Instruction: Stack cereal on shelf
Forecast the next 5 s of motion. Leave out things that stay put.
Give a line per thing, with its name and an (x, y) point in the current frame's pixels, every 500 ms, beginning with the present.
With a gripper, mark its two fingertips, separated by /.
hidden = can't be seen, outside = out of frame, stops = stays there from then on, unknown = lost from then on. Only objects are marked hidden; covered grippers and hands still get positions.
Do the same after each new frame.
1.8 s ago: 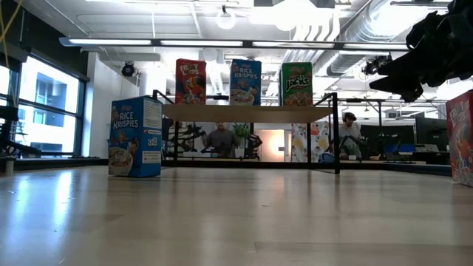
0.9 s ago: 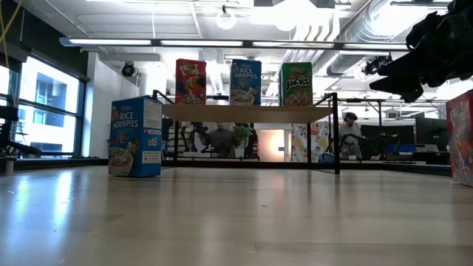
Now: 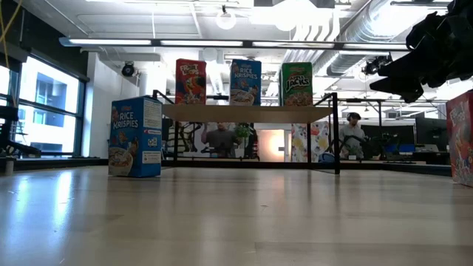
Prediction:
robot's left gripper: outside outside outside outside outside outside outside outside outside outside (16, 28)/outside

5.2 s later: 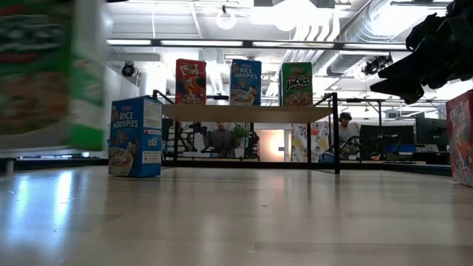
green Apple Jacks cereal box: (40, 62) (143, 43) (175, 50) (203, 53) (228, 52) (249, 51) (258, 53) (277, 42) (297, 26) (307, 17) (309, 14)
robot's left gripper: (82, 30)/(64, 8) (167, 15)/outside (194, 23)/(197, 7) (220, 33)/(226, 20) (234, 33)/(242, 20) (252, 29)/(260, 16) (253, 36)/(260, 24) (274, 21)/(281, 8) (292, 4)/outside outside outside
robot's right gripper: (377, 76)/(370, 89) (377, 76)/(370, 89) (375, 70)/(369, 87) (371, 39)/(364, 61) outside/(367, 27) outside outside/(339, 12) outside/(320, 20) outside/(305, 12) stops

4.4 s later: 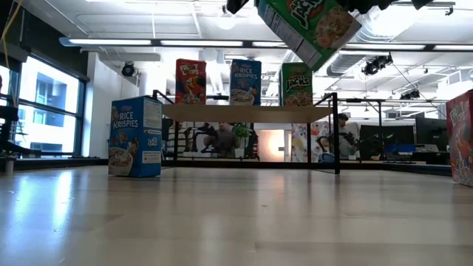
green Apple Jacks cereal box: (306, 18) (309, 15) (312, 12) (313, 10) (314, 9) (313, 10) (318, 10) (319, 8) (316, 5) (314, 2) (315, 16)
robot's left gripper: (296, 1)/outside outside outside outside outside (299, 1)/outside outside outside outside outside outside
robot's right gripper: outside/(301, 13) outside/(302, 14) outside/(302, 18) outside/(305, 11) outside/(305, 11) outside/(305, 12) outside/(311, 10) outside/(314, 13) outside outside outside/(312, 4)

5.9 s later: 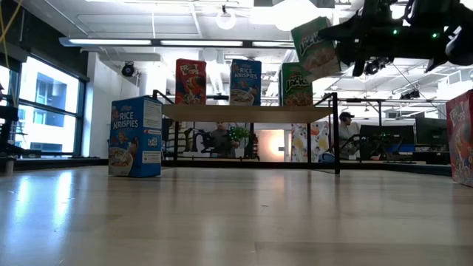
green Apple Jacks cereal box: (316, 49) (311, 55) (304, 61) (290, 68) (288, 72) (289, 74) (288, 76) (290, 77) (293, 78) stops
robot's right gripper: (318, 33)/(318, 44) (313, 39)/(314, 48) (306, 48)/(308, 56) (286, 59)/(289, 66) (287, 61)/(290, 68) (287, 64)/(290, 70) (287, 69)/(290, 75) (290, 69)/(293, 75) (294, 72)/(298, 77) (293, 77)/(298, 83) (298, 76)/(304, 82)

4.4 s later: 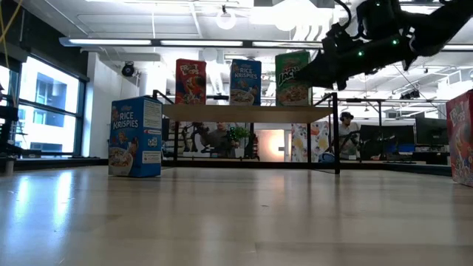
robot's right gripper: (293, 76)/(298, 82) (296, 75)/(302, 81) (300, 75)/(305, 80) (305, 73)/(313, 80) (321, 67)/(327, 78) (307, 63)/(312, 76) (303, 70)/(310, 81) (303, 68)/(310, 80) (301, 52)/(306, 67) (297, 14)/(304, 31) outside/(307, 6)

